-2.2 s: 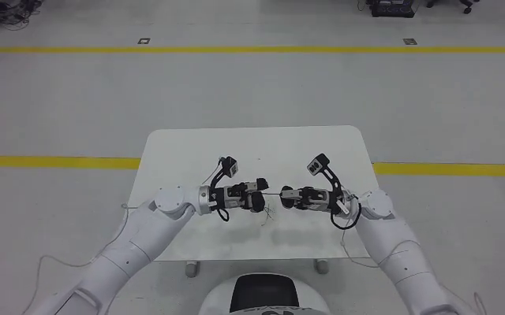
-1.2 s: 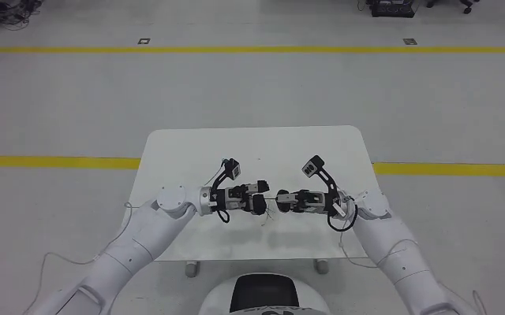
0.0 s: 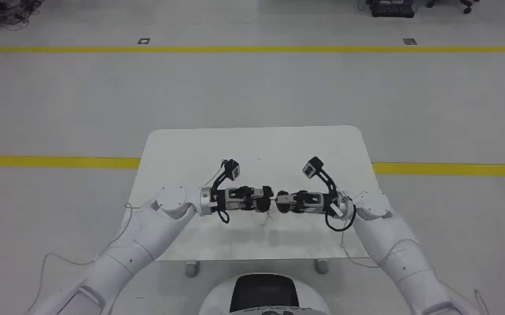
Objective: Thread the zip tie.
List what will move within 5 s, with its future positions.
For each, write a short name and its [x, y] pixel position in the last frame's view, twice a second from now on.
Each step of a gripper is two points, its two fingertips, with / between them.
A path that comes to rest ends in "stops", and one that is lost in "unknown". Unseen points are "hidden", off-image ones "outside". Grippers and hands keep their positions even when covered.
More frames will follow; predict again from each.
robot's right gripper: [275, 200]/[275, 200] [276, 200]/[276, 200] [274, 199]/[274, 200] [272, 200]/[272, 200] [273, 198]/[273, 198] [272, 200]/[272, 200] [272, 200]/[272, 200] [272, 200]/[272, 200] [271, 200]/[271, 201] [274, 195]/[274, 198] [289, 184]/[282, 203]

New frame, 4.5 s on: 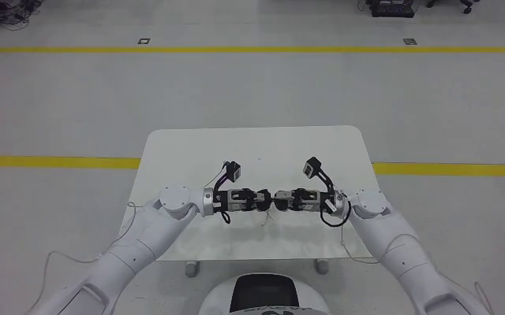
black zip tie: [262, 199] [259, 196] [247, 189] stops
robot's left gripper: [271, 198]/[271, 198] [271, 196]/[271, 196] [256, 186]/[256, 186] stops
robot's right gripper: [274, 195]/[274, 198] [289, 184]/[282, 203] [289, 184]/[282, 203] [289, 184]/[282, 203] [289, 184]/[282, 203] [289, 184]/[282, 203] [279, 188]/[289, 198] [266, 189]/[290, 190] [267, 189]/[297, 185] [261, 198]/[292, 184] [259, 203]/[288, 183]

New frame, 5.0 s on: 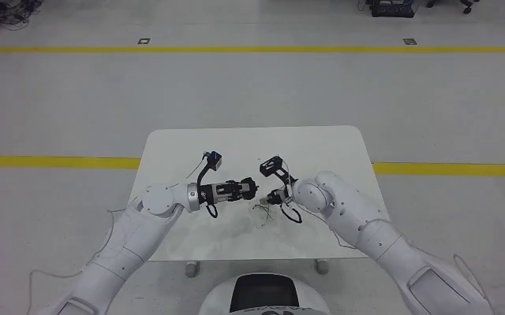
robot's right gripper: [259, 203]/[288, 183] [257, 211]/[284, 187] [255, 214]/[279, 190] [258, 211]/[270, 200] [262, 213]/[271, 205] [266, 212]/[275, 204] [266, 215]/[273, 208] [265, 214]/[270, 209] [266, 213]/[269, 210] [267, 209]/[267, 208] [271, 208]/[271, 207]

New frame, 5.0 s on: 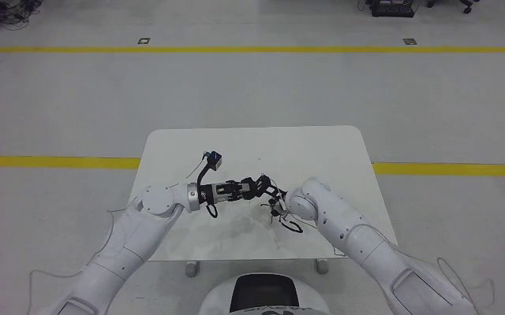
black zip tie: [269, 206] [270, 206] [269, 205] [267, 206] [266, 206] [267, 202] [268, 199] [269, 196] [278, 195] [282, 195] [286, 195]
robot's right gripper: [271, 208]/[271, 207] [270, 211]/[271, 210] [273, 204]/[273, 204] [273, 207]/[273, 207] [267, 207]/[267, 207] [270, 203]/[270, 202] [269, 201]/[269, 201] [267, 197]/[267, 196] [279, 193]/[279, 192] [281, 192]/[281, 192] [289, 194]/[289, 194]

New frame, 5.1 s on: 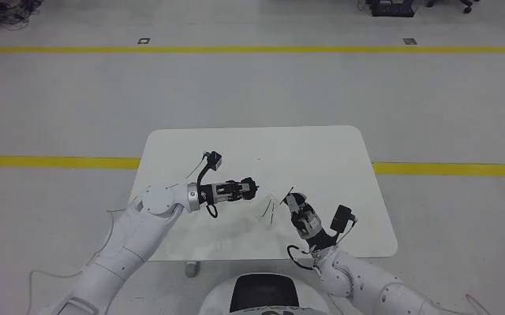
black zip tie: [286, 195] [285, 192] [280, 187] [274, 184] [270, 180] [269, 179] [268, 179] stops
robot's right gripper: [288, 194]/[288, 193] [288, 190]/[288, 190] [280, 185]/[280, 185] [276, 183]/[276, 182] [272, 177]/[272, 177] [271, 177]/[271, 177] [270, 177]/[270, 177] [270, 176]/[270, 176] stops

